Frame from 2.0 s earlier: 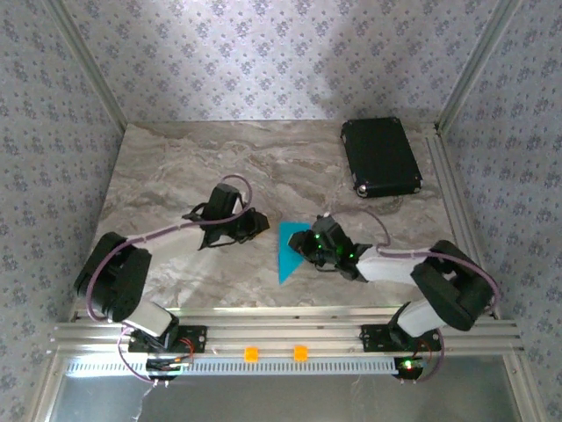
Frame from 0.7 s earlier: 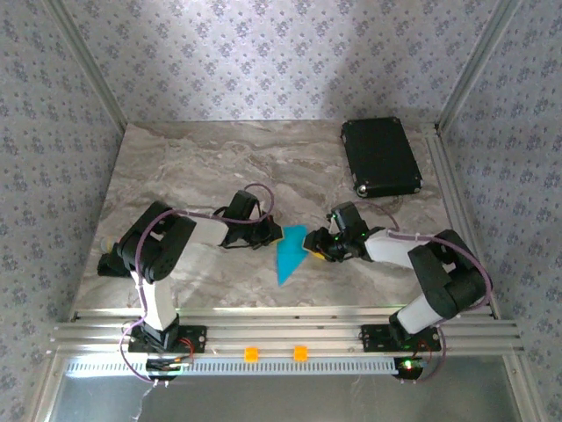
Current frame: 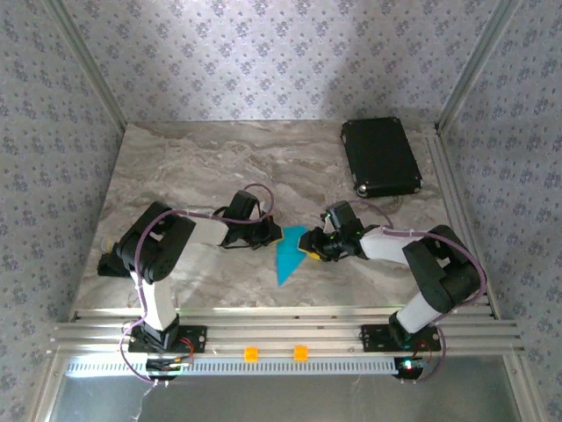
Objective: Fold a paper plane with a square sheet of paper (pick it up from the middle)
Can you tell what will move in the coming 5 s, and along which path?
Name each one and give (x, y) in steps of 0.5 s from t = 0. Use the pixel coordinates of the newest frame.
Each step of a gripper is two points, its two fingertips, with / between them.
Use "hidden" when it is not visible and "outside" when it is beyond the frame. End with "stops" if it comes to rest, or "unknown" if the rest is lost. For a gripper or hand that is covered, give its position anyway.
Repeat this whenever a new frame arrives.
robot's left gripper: (282, 238)/(282, 237) (282, 238)/(282, 237) (282, 238)/(282, 238) (282, 237)/(282, 237) (282, 237)/(282, 237) (282, 238)/(282, 237) (281, 238)/(281, 238) (274, 237)/(280, 236) (281, 256)/(292, 263) (279, 258)/(287, 266) (279, 261)/(285, 266)
robot's right gripper: (300, 247)/(308, 252) (305, 242)/(313, 247) (301, 239)/(309, 244) (295, 241)/(304, 245) (294, 236)/(300, 240) (295, 237)/(299, 240) (298, 239)/(298, 239) (303, 239)/(304, 239) (304, 234)/(304, 234) stops

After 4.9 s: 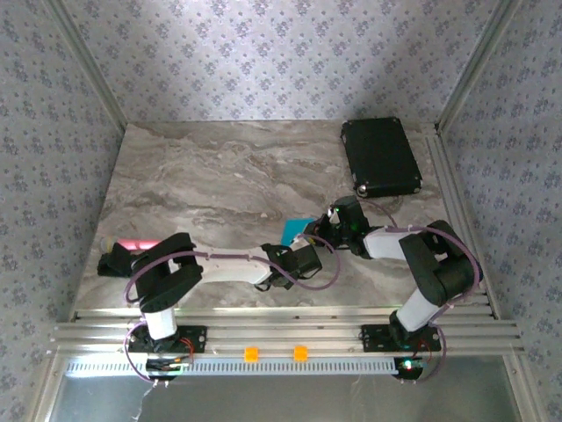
robot's right gripper: (304, 233)/(304, 233) (304, 233)/(304, 233) (304, 233)/(304, 233) (313, 232)/(317, 237) (327, 232)/(333, 237) (317, 239)/(321, 241) (304, 235)/(308, 238) (296, 237)/(298, 239) (294, 236)/(296, 238) stops

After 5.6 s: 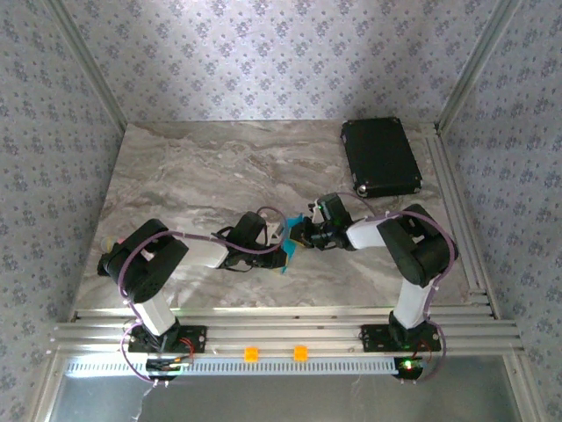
robot's left gripper: (286, 261)/(286, 261) (276, 260)/(285, 260) (287, 247)/(288, 247) (293, 248)/(294, 248) (291, 255)/(291, 255) (289, 259)/(289, 259) (296, 252)/(296, 252) (292, 260)/(292, 260) (288, 271)/(288, 271) (275, 284)/(276, 284) (292, 248)/(292, 248)

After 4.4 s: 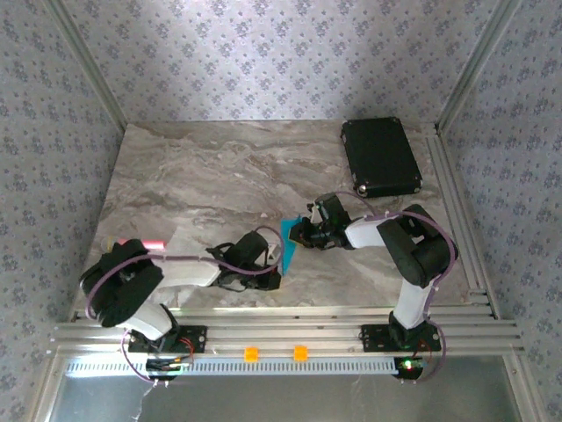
folded blue paper: (290, 241) (290, 241) (290, 241) (289, 242) (289, 243) (288, 244) (288, 244) (285, 249) stops
robot's left gripper: (279, 283)/(280, 283) (285, 253)/(286, 253) (293, 255)/(293, 255) (288, 264)/(289, 264) (281, 275)/(281, 275) (270, 270)/(270, 270) (287, 248)/(287, 248) (285, 256)/(285, 256) (282, 261)/(282, 261) stops
robot's right gripper: (290, 238)/(292, 239) (290, 238)/(292, 239) (290, 238)/(292, 239) (290, 238)/(292, 239) (290, 238)/(292, 239) (290, 238)/(292, 239) (290, 238)/(291, 239) (293, 239)/(295, 240) (285, 245)/(286, 245) (301, 235)/(302, 235) (304, 225)/(305, 226)

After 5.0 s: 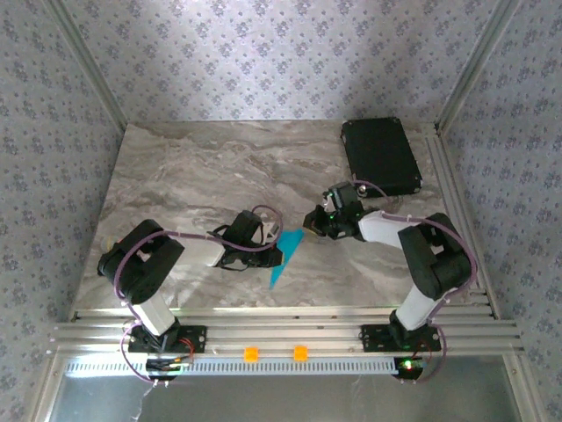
robot's left gripper: (282, 262)/(282, 262) (281, 262)/(282, 262) (281, 262)/(281, 262) (279, 264)/(279, 264) (293, 257)/(293, 256) (286, 267)/(286, 267) (267, 285)/(267, 285) (257, 286)/(257, 286) (255, 255)/(257, 254) (265, 249)/(269, 248) (274, 250)/(279, 248)
robot's right gripper: (304, 225)/(305, 226) (295, 234)/(296, 235) (300, 220)/(301, 221) (290, 243)/(290, 243) (292, 242)/(292, 242) (292, 242)/(293, 242) (292, 243)/(293, 243) (292, 242)/(292, 243) (293, 234)/(297, 236) (301, 247)/(306, 249) (298, 248)/(302, 251)

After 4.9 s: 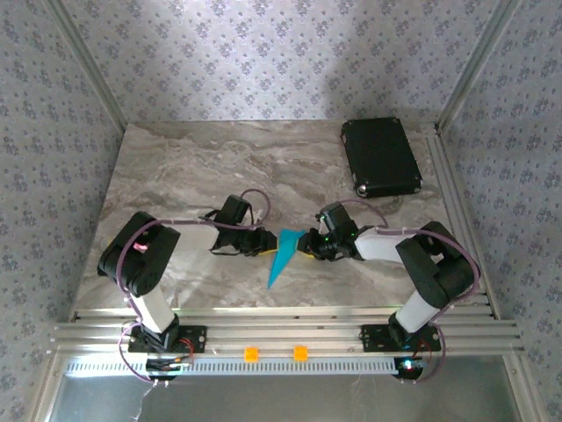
folded blue paper: (285, 251) (285, 251) (285, 251) (276, 248) (265, 245) (268, 247) (269, 249) (270, 250) (273, 250) stops
robot's left gripper: (273, 249)/(278, 247) (276, 250)/(280, 248) (278, 250)/(282, 249) (273, 239)/(274, 239) (263, 240)/(263, 240) (260, 242)/(262, 242) (262, 250)/(272, 250) (263, 254)/(274, 254) (262, 258)/(273, 258) (263, 255)/(274, 256) (268, 247)/(279, 248)
robot's right gripper: (298, 248)/(303, 251) (298, 249)/(302, 251) (298, 249)/(303, 251) (295, 240)/(302, 244) (274, 235)/(283, 239) (277, 243)/(280, 244) (279, 243)/(281, 244) stops

